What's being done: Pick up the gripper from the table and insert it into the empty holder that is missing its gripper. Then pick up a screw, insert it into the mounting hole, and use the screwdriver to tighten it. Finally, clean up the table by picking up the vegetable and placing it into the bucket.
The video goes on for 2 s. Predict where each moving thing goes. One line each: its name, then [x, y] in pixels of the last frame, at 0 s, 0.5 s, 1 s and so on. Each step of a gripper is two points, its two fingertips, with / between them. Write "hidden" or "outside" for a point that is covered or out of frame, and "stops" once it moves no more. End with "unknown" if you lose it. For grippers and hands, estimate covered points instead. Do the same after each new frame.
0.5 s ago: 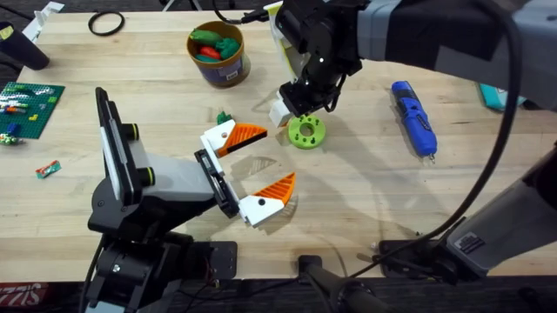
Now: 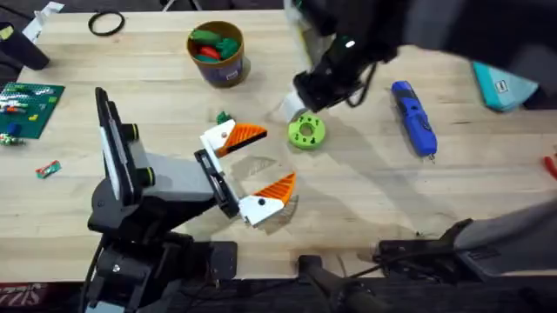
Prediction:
right gripper: [293, 124]/[321, 104] [317, 136]/[346, 115] [298, 154]/[326, 131] [298, 154]/[324, 131] [301, 152]/[320, 134]

